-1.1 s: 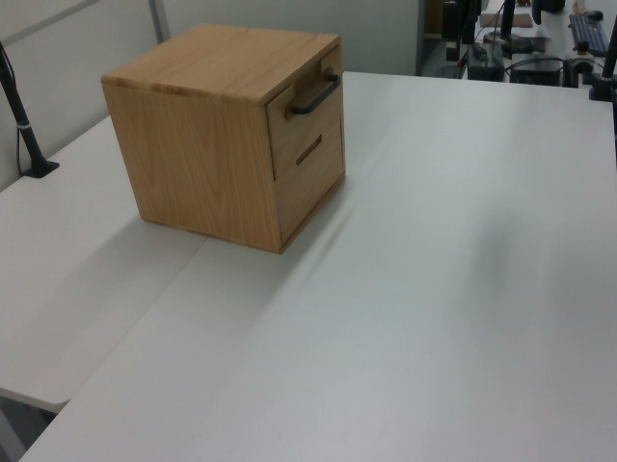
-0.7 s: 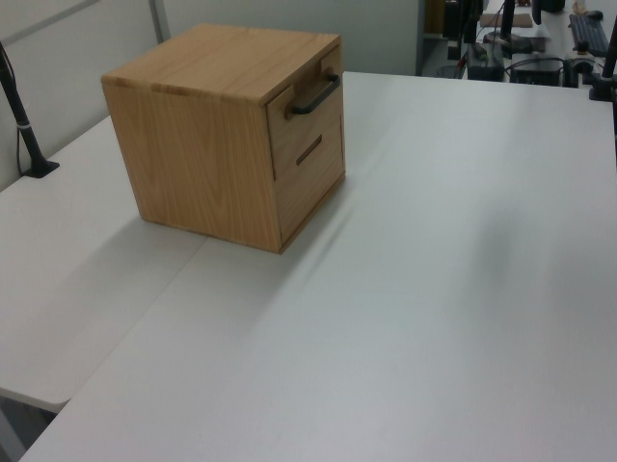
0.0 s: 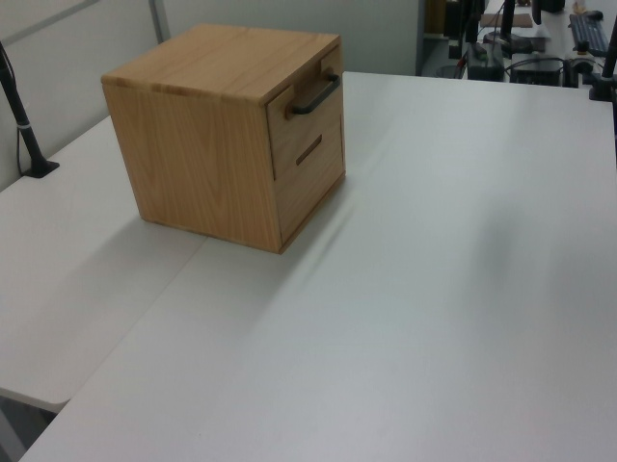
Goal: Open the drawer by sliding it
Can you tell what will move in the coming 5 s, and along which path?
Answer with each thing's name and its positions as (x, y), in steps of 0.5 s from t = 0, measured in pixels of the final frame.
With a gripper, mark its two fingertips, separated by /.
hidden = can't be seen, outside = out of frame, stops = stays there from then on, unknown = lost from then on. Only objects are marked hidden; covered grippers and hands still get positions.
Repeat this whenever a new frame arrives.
gripper: (471, 43)/(455, 59) (470, 44)/(455, 60) (464, 44)/(445, 59) (445, 45)/(409, 45) (407, 61)/(366, 43) (360, 82)/(331, 62) (341, 103)/(316, 85) (326, 113)/(310, 101) (319, 110)/(311, 105) (346, 100)/(338, 93) (376, 97)/(368, 91)

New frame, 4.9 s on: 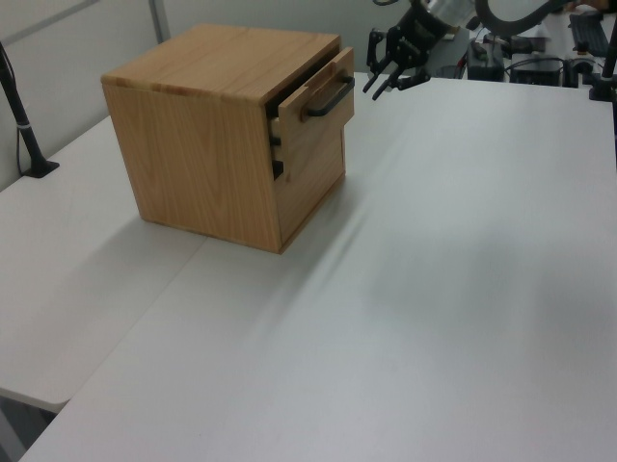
wooden drawer with black handle: (270, 109) (270, 109) (266, 108) (267, 108) (290, 111) (322, 116) (346, 120) (352, 120) stops
gripper: (372, 98)/(364, 92) (371, 90)/(362, 82) (335, 107)/(326, 100) (331, 106)/(324, 101) (355, 108)/(349, 103) (394, 113)/(387, 108) (427, 116)/(419, 112) (454, 101)/(419, 87) (481, 76)/(452, 77) (469, 62)/(454, 80) (472, 54)/(457, 73)

